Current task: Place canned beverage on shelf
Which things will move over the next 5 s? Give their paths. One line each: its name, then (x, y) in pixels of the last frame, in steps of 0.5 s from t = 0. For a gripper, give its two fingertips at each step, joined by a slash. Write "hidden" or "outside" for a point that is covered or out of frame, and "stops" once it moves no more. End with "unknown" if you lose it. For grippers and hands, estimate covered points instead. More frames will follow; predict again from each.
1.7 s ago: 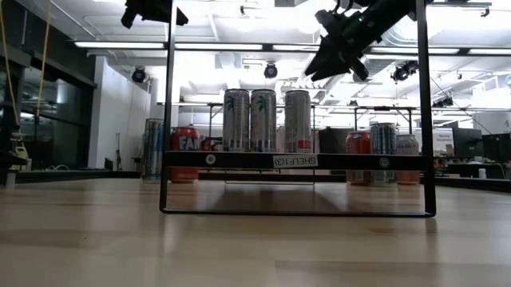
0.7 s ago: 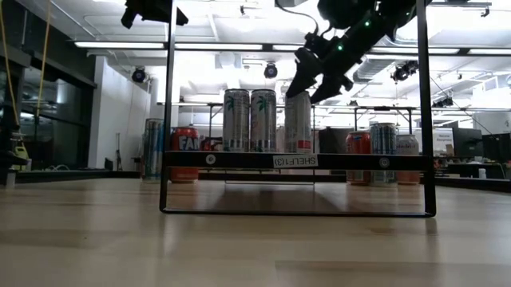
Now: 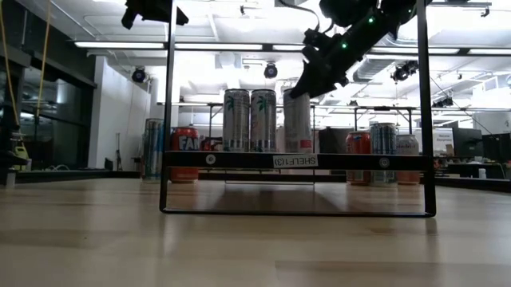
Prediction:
robot's right gripper: (294, 98)/(302, 101) (300, 93)/(301, 97) (300, 83)/(297, 91) (298, 88)/(293, 96) (297, 90)/(294, 98) (300, 89)/(299, 96) (314, 57)/(318, 76) (305, 53)/(320, 78) (293, 80)/(323, 91) (280, 88)/(310, 99) (274, 95)/(304, 104)

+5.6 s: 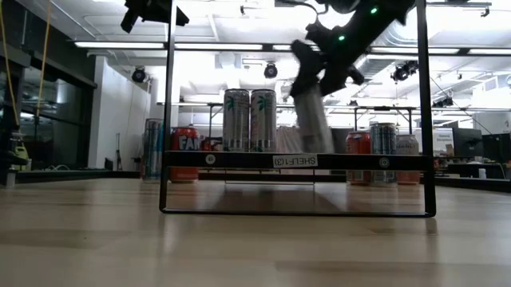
silver can with green palm tree: (312, 120) (309, 102) (301, 112) (298, 116) (294, 120) stops
robot's right gripper: (293, 96)/(308, 99) (299, 71)/(305, 84) (292, 83)/(295, 92) (283, 97)/(287, 104) (283, 98)/(288, 103) (283, 97)/(289, 105) (282, 96)/(289, 104) (279, 88)/(287, 99) (284, 52)/(292, 69) (321, 67)/(324, 80) (318, 107)/(318, 107)

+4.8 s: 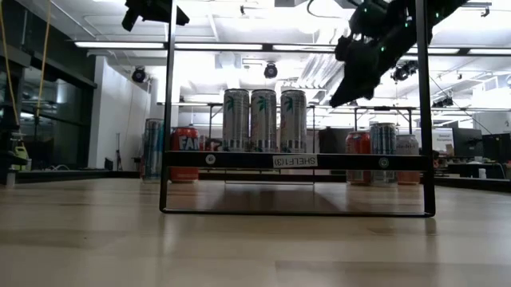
blue and silver Red Bull can: (154, 150) (154, 150) (154, 150) (154, 150) (154, 150) (154, 150) (154, 150) (154, 150) (154, 149) (154, 142) (152, 107)
robot's left gripper: (186, 23)/(186, 23) (186, 25)/(186, 25) (186, 36)/(186, 36) (190, 28)/(190, 28) (192, 24)/(192, 24) (194, 19)/(194, 18) (169, 53)/(179, 50) (157, 107)/(175, 104) (153, 125)/(172, 125) (153, 131)/(167, 131) (144, 93)/(153, 89)
robot's right gripper: (329, 105)/(329, 106) (307, 111)/(307, 111) (302, 108)/(302, 108) (315, 89)/(315, 89) (325, 14)/(325, 14) (320, 9)/(320, 9) (320, 12)/(320, 12) (321, 20)/(321, 20) stops

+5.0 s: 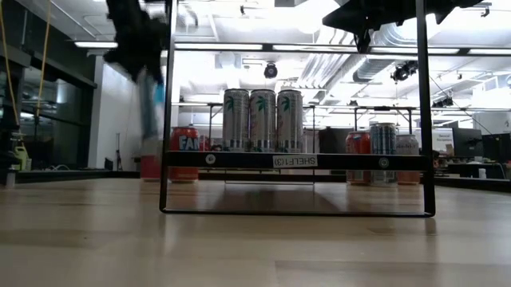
blue and silver Red Bull can: (152, 104) (218, 74) (243, 101) (246, 114) stops
robot's left gripper: (148, 86)/(157, 81) (222, 48)/(226, 40) (241, 95)/(243, 92) (245, 97)/(246, 92) (245, 97)/(246, 92) (246, 97)/(247, 92) (243, 87)/(245, 78) (227, 8)/outside (197, 7)/outside stops
robot's right gripper: (321, 22)/(321, 22) (321, 20)/(321, 20) (320, 23)/(320, 23) (320, 23)/(320, 23) (320, 22)/(320, 23) (320, 22)/(320, 22) (320, 22)/(320, 22) (311, 2)/(310, 10) outside/(267, 32) (244, 49)/(243, 69) (242, 79)/(239, 92)

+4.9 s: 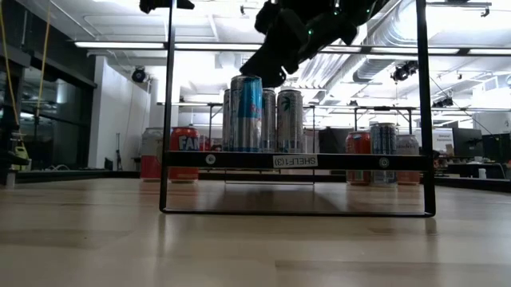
blue and silver Red Bull can: (245, 116) (246, 116) (275, 108) (289, 110) (298, 112) (290, 117) stops
robot's right gripper: (241, 75)/(240, 90) (242, 88)/(239, 97) (266, 80)/(265, 91) (303, 70)/(306, 83) (280, 87)/(293, 94) (277, 94)/(295, 99) (273, 89)/(294, 97) (292, 65)/(305, 72) (325, 53)/(330, 68) (293, 59)/(294, 72) (291, 77)/(283, 90)

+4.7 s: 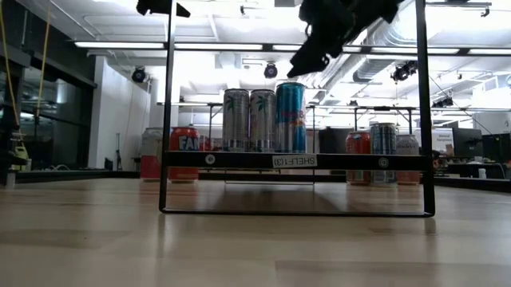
robot's left gripper: (191, 16)/outside (191, 16)/outside (191, 16)/outside (191, 16)/outside (191, 16)/outside (191, 16)/outside (185, 16)/(198, 7) stops
robot's right gripper: (291, 65)/(288, 78) (289, 85)/(281, 95) (289, 80)/(280, 90) (291, 74)/(282, 83) (290, 95)/(282, 102) (287, 103)/(282, 108) (281, 98)/(290, 103) (291, 102)/(307, 106) stops

